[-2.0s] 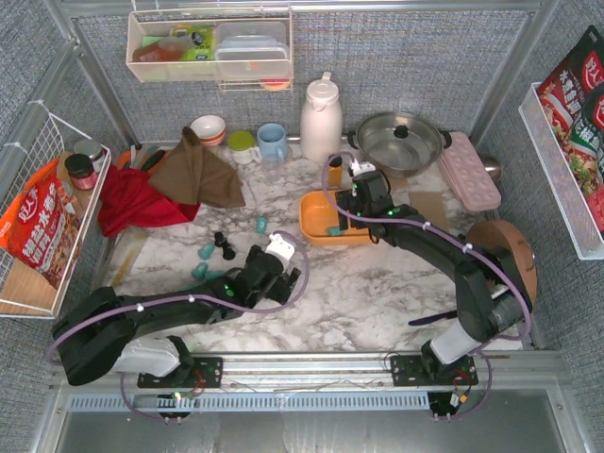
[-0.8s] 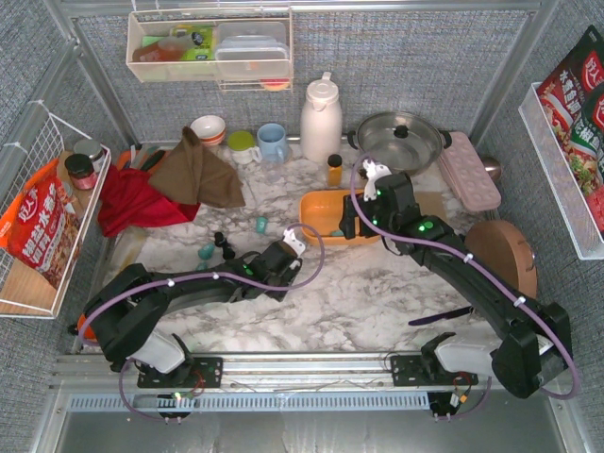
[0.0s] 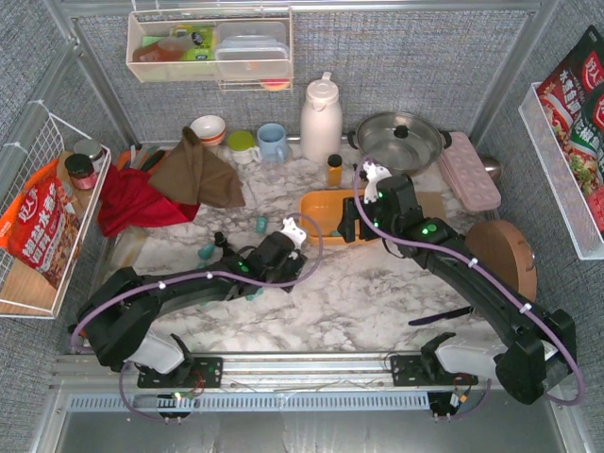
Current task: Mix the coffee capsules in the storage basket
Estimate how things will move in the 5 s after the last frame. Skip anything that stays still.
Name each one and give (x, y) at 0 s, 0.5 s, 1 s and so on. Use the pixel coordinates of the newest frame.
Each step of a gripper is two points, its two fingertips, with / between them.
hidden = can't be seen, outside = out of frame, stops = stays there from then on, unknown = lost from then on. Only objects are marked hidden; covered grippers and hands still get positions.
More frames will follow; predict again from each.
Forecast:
black coffee capsule: hidden hidden hidden hidden (308, 252) (309, 252) (311, 249) hidden (344, 223) hidden hidden
robot's left gripper: (276, 265)/(296, 276) (286, 262)/(301, 272) (289, 267)/(298, 273) (292, 258)/(299, 264) (309, 246)/(314, 255) (313, 248)/(318, 257) (294, 235)/(315, 263) (242, 246)/(273, 251) (229, 271)/(258, 265) (238, 285)/(269, 281) (246, 287)/(271, 282)
robot's right gripper: (339, 228)/(362, 221) (339, 235)/(362, 229) (337, 238)/(359, 231) (328, 245)/(349, 238) (307, 247)/(326, 240) (307, 247)/(316, 243) (308, 242)/(318, 238) (335, 207)/(346, 203) (331, 210)/(354, 203) (333, 215)/(357, 209) (334, 223)/(358, 217)

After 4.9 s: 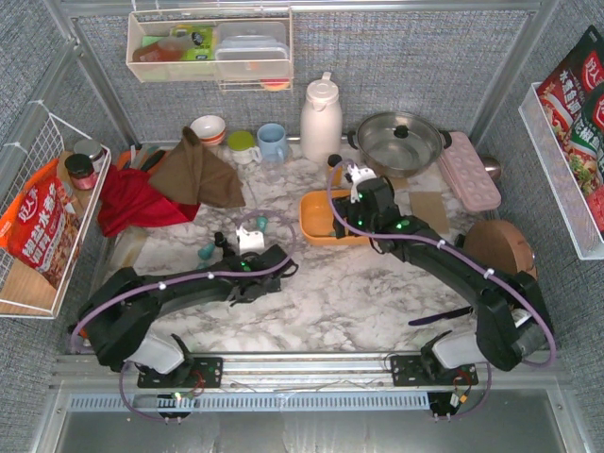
teal coffee capsule: hidden hidden hidden hidden hidden (284, 260) (297, 260) (297, 258) (297, 256) hidden hidden
robot's left gripper: (243, 287)/(271, 281) (246, 290)/(269, 285) (244, 295)/(266, 289) (250, 295)/(265, 291) (265, 265)/(282, 264) (280, 257)/(293, 266) (296, 253)/(308, 267) (297, 250)/(309, 265) (290, 241)/(314, 270) (269, 243)/(297, 266) (233, 236)/(267, 242)
robot's right gripper: (334, 223)/(358, 216) (335, 227)/(359, 220) (335, 227)/(359, 220) (335, 229)/(359, 222) (336, 234)/(359, 226) (320, 241)/(339, 232) (295, 258)/(309, 249) (293, 262)/(303, 255) (294, 260)/(301, 255) (312, 236)/(321, 232) (337, 202)/(346, 199)

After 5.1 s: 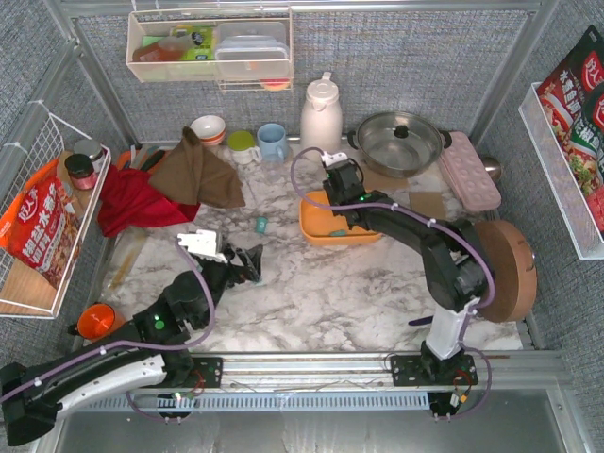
robot's left gripper: (227, 239)/(261, 243) (218, 250)/(251, 248) (229, 261)/(262, 253) (241, 272)/(270, 257) (242, 281)/(263, 268) (245, 280)/(256, 273) (252, 265)/(266, 258) (259, 247)/(278, 244) (250, 270)/(267, 261) (248, 271)/(263, 262) (253, 267)/(266, 262)
robot's right gripper: (337, 202)/(346, 199) (333, 207)/(359, 200) (383, 203)/(417, 208) (391, 218)/(426, 224) (381, 220)/(415, 223) (380, 221)/(414, 223) (373, 221)/(407, 222) (362, 227)/(394, 225) (358, 231)/(390, 227) (357, 233)/(389, 229) (356, 235)/(387, 231)

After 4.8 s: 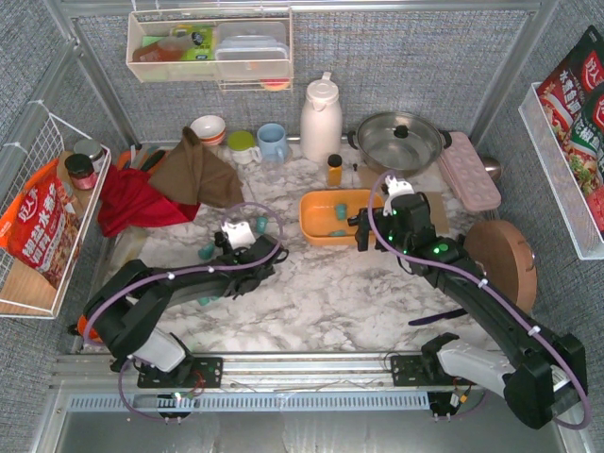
teal coffee capsule: hidden hidden hidden (284, 249) (295, 251) (302, 253) (303, 252) (306, 251) hidden (331, 222) (331, 222)
robot's left gripper: (252, 270)/(266, 264) (254, 263)/(265, 259) (261, 261)/(270, 260) (283, 247)/(291, 250) (304, 245)/(309, 254) (307, 245)/(313, 255) (308, 243)/(315, 255) (293, 232)/(313, 262) (236, 218)/(268, 226) (204, 238)/(238, 241) (204, 239)/(239, 240)
robot's right gripper: (356, 235)/(388, 230) (355, 236)/(386, 231) (353, 235)/(384, 230) (336, 242)/(365, 234) (309, 246)/(330, 238) (298, 252)/(314, 245) (301, 250)/(310, 246) (304, 246)/(314, 242) (328, 214)/(339, 209) (330, 203)/(342, 200) (333, 204)/(361, 199)

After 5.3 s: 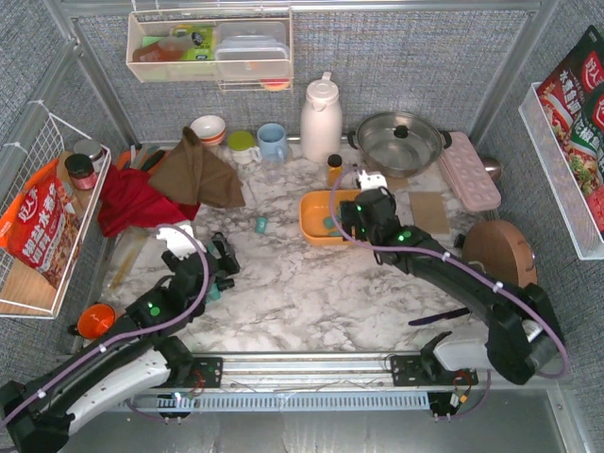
teal coffee capsule: hidden hidden (199, 271) hidden hidden hidden hidden hidden (324, 210) (327, 214) hidden
robot's left gripper: (200, 258)/(232, 246) (196, 293)/(218, 271) (198, 310)/(207, 295) (192, 305)/(204, 291) (198, 296)/(207, 287) (202, 281)/(211, 273) (236, 225)/(246, 220) (305, 199)/(314, 205) (328, 205)/(336, 219) (332, 205)/(340, 220) (328, 202)/(343, 231)
robot's right gripper: (347, 223)/(375, 219) (352, 232)/(380, 228) (354, 230)/(382, 225) (355, 231)/(384, 225) (356, 231)/(384, 226) (355, 232)/(383, 226) (354, 231)/(382, 225) (343, 221)/(371, 214) (333, 212)/(353, 209) (325, 213)/(340, 211) (325, 214)/(334, 213)

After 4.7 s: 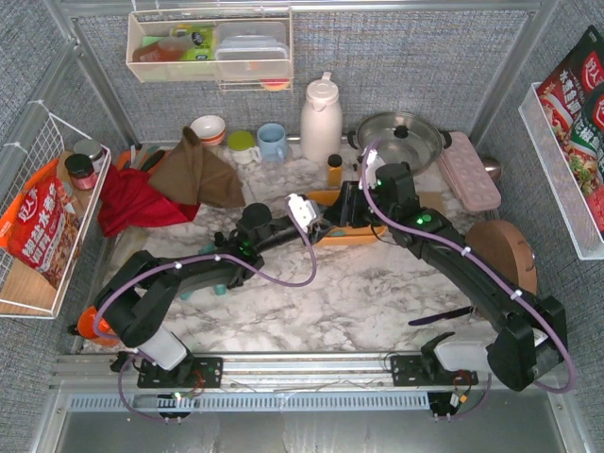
robot's left gripper: (333, 207)/(341, 222) (315, 205)/(334, 234) (253, 221)/(285, 223) (212, 277)/(239, 262) (204, 301)/(222, 289) (205, 292)/(224, 282) (212, 287)/(227, 280) (212, 288)/(229, 281) (213, 291)/(224, 287) (224, 262)/(234, 259) (277, 237)/(285, 242)
robot's right gripper: (325, 214)/(337, 213) (327, 211)/(336, 211) (332, 209)/(345, 208) (331, 209)/(352, 206) (329, 211)/(350, 208) (327, 211)/(348, 208) (326, 212)/(346, 209) (325, 213)/(345, 210) (324, 213)/(344, 210) (321, 210)/(341, 207) (317, 216)/(334, 212)

